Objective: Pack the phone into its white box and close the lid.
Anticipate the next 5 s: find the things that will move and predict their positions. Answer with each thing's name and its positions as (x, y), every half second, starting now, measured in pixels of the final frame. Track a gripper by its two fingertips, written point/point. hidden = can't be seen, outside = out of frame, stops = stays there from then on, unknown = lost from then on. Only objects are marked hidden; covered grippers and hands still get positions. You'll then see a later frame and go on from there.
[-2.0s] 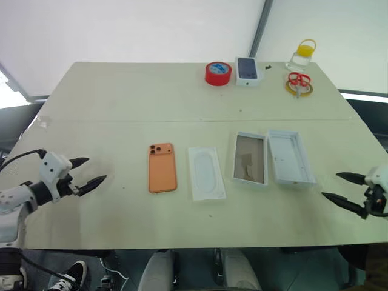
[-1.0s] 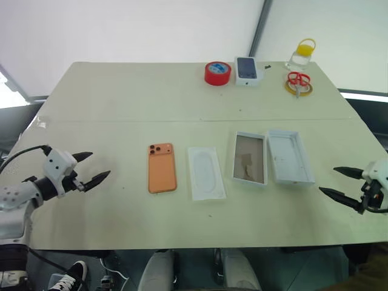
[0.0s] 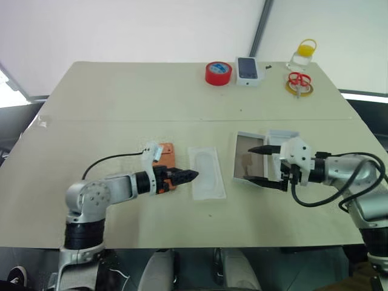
white insert tray: (206, 173) (207, 174) (208, 174) (209, 175) (205, 156) (205, 148) (214, 153) (224, 162) (224, 164) stops
white box base with brown interior: (250, 159) (250, 159) (250, 159) (250, 159) (236, 161) (226, 166) stops
left gripper: (193, 172)/(199, 173) (197, 168)/(199, 167) (197, 169)/(199, 168) (198, 169)/(199, 169) (193, 152)/(195, 151) (193, 144)/(194, 144) (201, 149)/(202, 149) (212, 157)/(214, 156) (196, 144)/(203, 145) (157, 130)/(170, 137) (148, 139)/(158, 150)
right gripper: (247, 150)/(242, 178) (244, 155)/(240, 180) (243, 158)/(238, 183) (241, 162)/(237, 187) (230, 178)/(228, 188) (229, 182)/(227, 192) (248, 170)/(245, 191) (262, 157)/(255, 177) (244, 152)/(240, 165) (223, 162)/(222, 164) (218, 175)/(218, 177)

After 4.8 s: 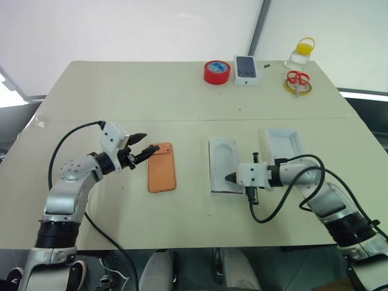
orange phone: (162, 168) (161, 168) (159, 168) (158, 169) (165, 164) (165, 164) (166, 162) (164, 157) (168, 153) (170, 149) (177, 137)
white insert tray: (226, 165) (225, 166) (225, 166) (224, 167) (224, 167) (224, 167) (224, 167) (224, 167) (224, 167) (226, 167) (214, 160)
white box base with brown interior: (227, 169) (226, 169) (225, 169) (225, 169) (225, 169) (225, 169) (225, 169) (225, 169) (225, 169) (226, 169) (215, 161)
left gripper: (147, 134)/(159, 147) (148, 146)/(157, 154) (149, 159)/(155, 161) (151, 169)/(154, 168) (170, 166)/(175, 165) (174, 165)/(180, 163) (174, 164)/(177, 163) (171, 161)/(174, 160) (176, 158)/(179, 156) (178, 154)/(181, 152) (185, 142)/(188, 141)
right gripper: (225, 177)/(225, 179) (208, 172)/(208, 174) (190, 167)/(190, 170) (176, 164)/(176, 166) (178, 163)/(178, 165) (177, 163)/(177, 165) (178, 163)/(178, 165) (191, 161)/(191, 176) (215, 182)/(218, 202) (221, 192)/(222, 198) (208, 183)/(209, 186)

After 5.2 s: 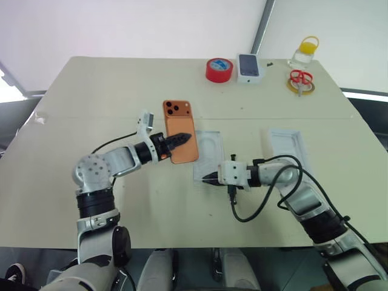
orange phone: (181, 132) (193, 142) (202, 150) (205, 152) (210, 152) (209, 155) (209, 155) (209, 155) (241, 159) (255, 161) (255, 161)
white insert tray: (209, 156) (209, 156) (209, 156) (209, 156) (209, 156) (209, 156) (209, 156) (209, 156) (241, 159) (255, 161) (255, 161)
white box base with brown interior: (209, 157) (209, 157) (209, 157) (209, 157) (209, 157) (209, 157) (209, 157) (209, 157) (241, 160) (256, 162) (256, 162)
white box lid with orange phone picture: (290, 158) (290, 158) (290, 158) (290, 158) (290, 158) (290, 158) (290, 158) (290, 158) (295, 158) (296, 158) (300, 157)
left gripper: (189, 137)/(192, 135) (200, 146)/(203, 144) (209, 154)/(212, 152) (215, 150)/(221, 147) (214, 149)/(219, 147) (204, 149)/(208, 148) (180, 146)/(184, 147) (192, 158)/(193, 159) (224, 162)/(226, 164) (238, 161)/(239, 162) (221, 151)/(223, 152)
right gripper: (202, 178)/(202, 181) (221, 156)/(218, 184) (229, 153)/(224, 181) (230, 142)/(221, 169) (230, 138)/(221, 164) (229, 139)/(221, 164) (229, 144)/(226, 152) (227, 155)/(226, 156) (256, 157)/(256, 159) (273, 162)/(272, 164) (274, 153)/(273, 155)

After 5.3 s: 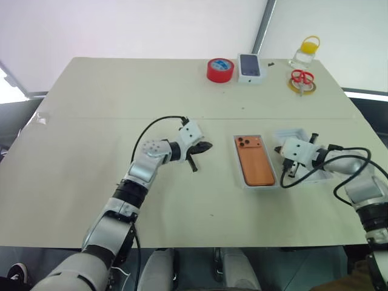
white box lid with orange phone picture: (302, 156) (309, 156) (312, 156) (312, 156) (309, 155) (299, 139) (255, 125) (225, 139) (226, 151) (234, 152) (239, 153)
left gripper: (211, 144)/(213, 145) (189, 138)/(196, 153) (177, 140)/(186, 166) (176, 148)/(184, 176) (177, 150)/(187, 178) (178, 151)/(187, 174) (188, 153)/(192, 161) (201, 150)/(202, 151) (210, 148)/(212, 149) (218, 144)/(220, 145) (216, 140)/(218, 141)
right gripper: (275, 148)/(274, 150) (292, 136)/(280, 150) (291, 147)/(279, 157) (282, 164)/(277, 165) (286, 163)/(282, 164) (282, 145)/(280, 146) (242, 132)/(240, 132) (218, 145)/(215, 144) (220, 150)/(218, 149) (235, 145)/(232, 145) (254, 142)/(253, 143)

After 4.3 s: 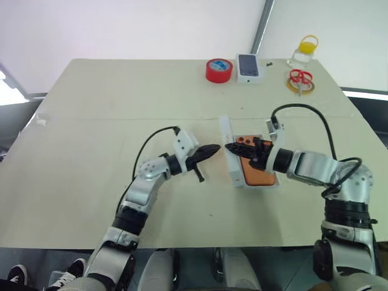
white box lid with orange phone picture: (232, 152) (237, 153) (242, 154) (249, 155) (258, 155) (261, 157) (259, 161) stops
left gripper: (219, 145)/(221, 147) (217, 142)/(219, 143) (215, 138)/(217, 139) (224, 146)/(225, 148) (235, 150)/(237, 151) (237, 151)/(239, 152) (235, 155)/(237, 156) (236, 155)/(238, 156) (236, 156)/(238, 157) (239, 156)/(241, 157) (238, 153)/(240, 154)
right gripper: (227, 146)/(224, 145) (246, 143)/(245, 143) (266, 141)/(265, 141) (270, 143)/(269, 145) (273, 146)/(273, 148) (277, 153)/(276, 154) (275, 156)/(275, 158) (276, 152)/(275, 154) (276, 148)/(276, 150) (275, 139)/(274, 141) (269, 136)/(268, 138)

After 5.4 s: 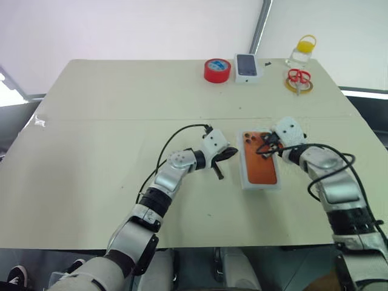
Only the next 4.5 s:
left gripper: (236, 149)/(238, 150) (237, 150)/(239, 152) (236, 168)/(238, 169) (238, 171)/(240, 172) (239, 167)/(241, 168) (239, 162)/(241, 163) (238, 160)/(240, 161) (245, 140)/(247, 141) (232, 144)/(238, 155) (153, 141)/(166, 158)
right gripper: (261, 134)/(261, 136) (263, 131)/(263, 133) (285, 152)/(284, 154) (278, 159)/(277, 161) (276, 154)/(275, 156) (274, 151)/(273, 153) (273, 153)/(272, 155) (269, 147)/(268, 149) (264, 152)/(255, 161) (292, 151)/(277, 172)

